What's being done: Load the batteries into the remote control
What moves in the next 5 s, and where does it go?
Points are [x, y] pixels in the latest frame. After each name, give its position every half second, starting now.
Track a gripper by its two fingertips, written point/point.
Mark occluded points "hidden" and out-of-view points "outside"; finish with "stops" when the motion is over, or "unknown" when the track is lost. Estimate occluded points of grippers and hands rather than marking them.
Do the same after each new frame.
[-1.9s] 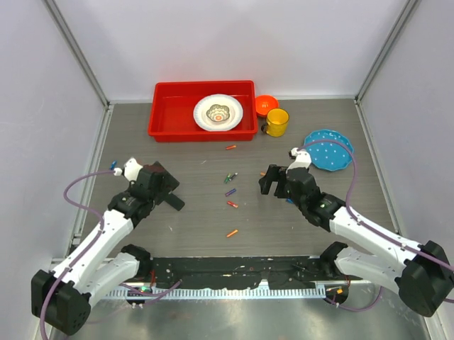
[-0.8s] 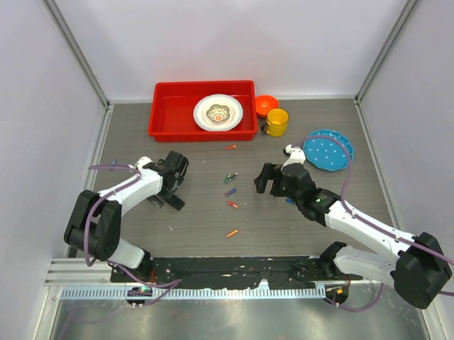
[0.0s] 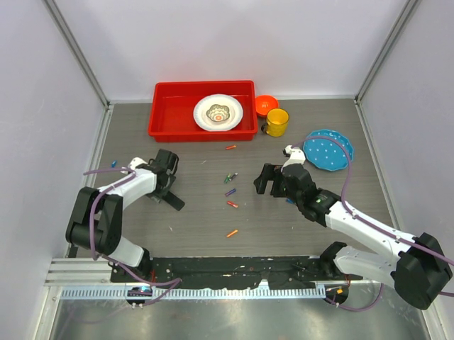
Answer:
black remote control: [167, 195] [167, 195] [167, 195] [173, 193] [196, 179] [215, 171] [220, 166] [224, 164] stops
black battery cover: [177, 203] [176, 203] [177, 203] [182, 202] [201, 193] [217, 187] [223, 184] [226, 182] stops
robot's left gripper: [158, 197]/[166, 184] [158, 196]/[167, 185] [158, 198]/[167, 187] [162, 196]/[167, 191] [198, 169]/[204, 165] [213, 161]/[215, 160] [221, 156]/[221, 156] [224, 154]/[224, 155] stops
robot's right gripper: [255, 182]/[278, 182] [255, 182]/[277, 183] [255, 183]/[277, 184] [257, 184]/[279, 185] [252, 181]/[273, 181] [240, 186]/[253, 184] [234, 188]/[245, 183] [226, 182]/[235, 176] [220, 182]/[229, 177] [219, 181]/[225, 176] [221, 185]/[225, 180]

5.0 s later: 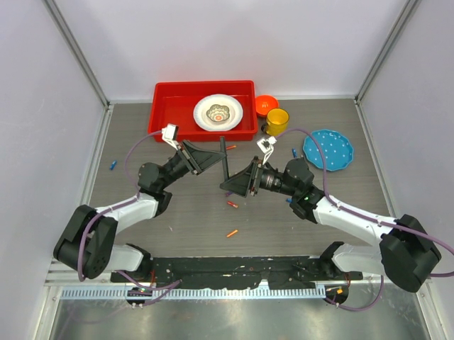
black remote control: [225, 163] [225, 164] [231, 167] [240, 168] [239, 173] [239, 172] [239, 172] [235, 170] [228, 169] [224, 168] [223, 167]
black battery cover: [227, 181] [227, 182] [233, 184] [245, 181] hidden hidden hidden hidden [238, 183] [235, 181] [234, 181]
robot's left gripper: [225, 153]/[225, 154] [226, 154]/[226, 154] [225, 152]/[223, 151] [224, 148]/[235, 151] [226, 162]/[239, 161] [237, 166]/[245, 165] [242, 164]/[244, 164] [239, 167]/[241, 166] [228, 160]/[229, 160] [225, 157]/[226, 158] [224, 157]/[225, 157]
robot's right gripper: [221, 185]/[225, 181] [220, 183]/[222, 180] [225, 191]/[229, 187] [240, 190]/[249, 185] [240, 192]/[250, 187] [239, 191]/[249, 186] [239, 191]/[249, 185] [233, 192]/[254, 181] [242, 182]/[261, 180] [240, 172]/[250, 177] [234, 172]/[242, 176]

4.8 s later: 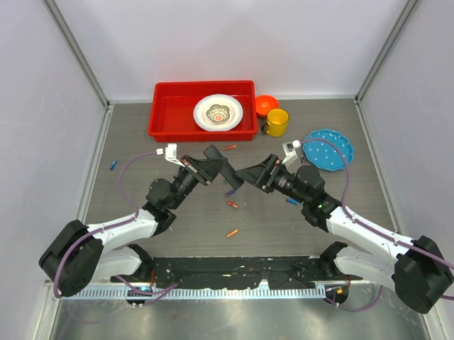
robot's left gripper: [224, 157]/[225, 157] [223, 157]/[225, 157] [223, 158]/[225, 158] [223, 157]/[224, 157] [222, 156]/[223, 156] [221, 156]/[222, 156] [226, 160]/[226, 159] [232, 163]/[232, 162] stops
robot's right gripper: [237, 172]/[245, 177] [233, 170]/[240, 175] [230, 173]/[236, 177] [228, 174]/[233, 177] [227, 173]/[234, 178] [229, 168]/[242, 172] [237, 173]/[258, 166] [233, 191]/[254, 178] [236, 191]/[253, 180] [238, 190]/[250, 182] [238, 190]/[249, 183]

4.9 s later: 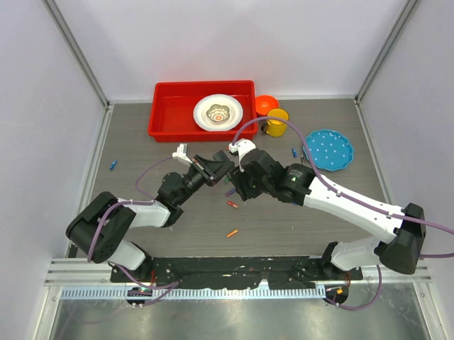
black remote control: [230, 173] [230, 172] [224, 171] [210, 174] [206, 182] [202, 189] [203, 190] [202, 192] [201, 200] [200, 199] [198, 198]
black battery cover: hidden hidden [248, 181] [266, 193] [266, 193] [265, 193] hidden hidden hidden hidden hidden
robot's left gripper: [232, 163]/[233, 162] [232, 162]/[232, 161] [227, 160]/[228, 159] [210, 165]/[211, 164] [203, 177]/[204, 176] [202, 180]/[203, 179] [204, 179]/[204, 179] [203, 182]/[203, 182] [204, 190]/[204, 190] [203, 190]/[203, 190] [199, 188]/[199, 188]
robot's right gripper: [238, 190]/[249, 183] [238, 190]/[249, 183] [241, 187]/[252, 180] [267, 194]/[278, 192] [263, 198]/[274, 197] [258, 194]/[276, 193] [251, 188]/[273, 184] [240, 212]/[256, 202] [234, 208]/[250, 199] [234, 207]/[249, 198] [230, 205]/[243, 197]

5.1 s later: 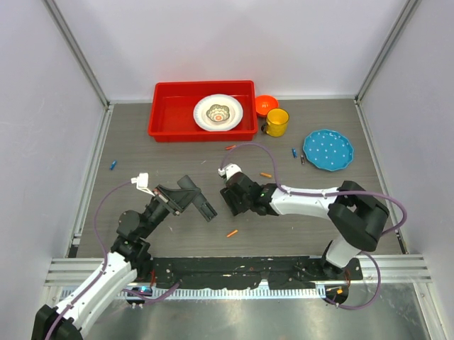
black remote control: [197, 198] [197, 198] [198, 198] [198, 198] [201, 198] [211, 191] [226, 184] stops
red and orange battery: hidden hidden hidden hidden hidden [253, 195] [248, 188] [236, 196] [233, 196] stops
robot's left gripper: [199, 188]/[199, 188] [199, 188]/[199, 188] [199, 188]/[200, 188] [199, 188]/[200, 188] [202, 190]/[203, 190] [213, 182]/[214, 181] [229, 174]/[230, 173] stops
robot's right gripper: [231, 207]/[242, 199] [230, 207]/[238, 201] [230, 205]/[235, 202] [228, 204]/[232, 201] [237, 203]/[238, 202] [250, 187]/[251, 187] [245, 177]/[246, 176] [232, 187]/[233, 186] stops

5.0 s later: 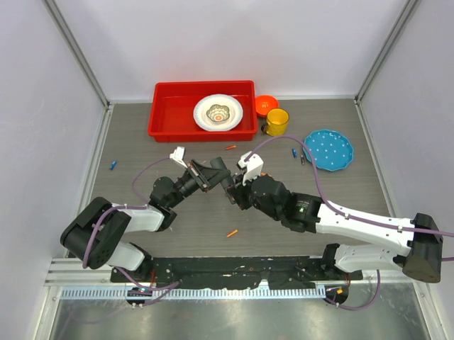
robot's right gripper: [230, 190]/[231, 189] [228, 192]/[230, 190] [227, 193]/[233, 190] [225, 192]/[234, 188] [225, 191]/[235, 186] [225, 190]/[236, 184] [232, 174]/[251, 171] [232, 178]/[244, 182] [229, 179]/[241, 184] stops

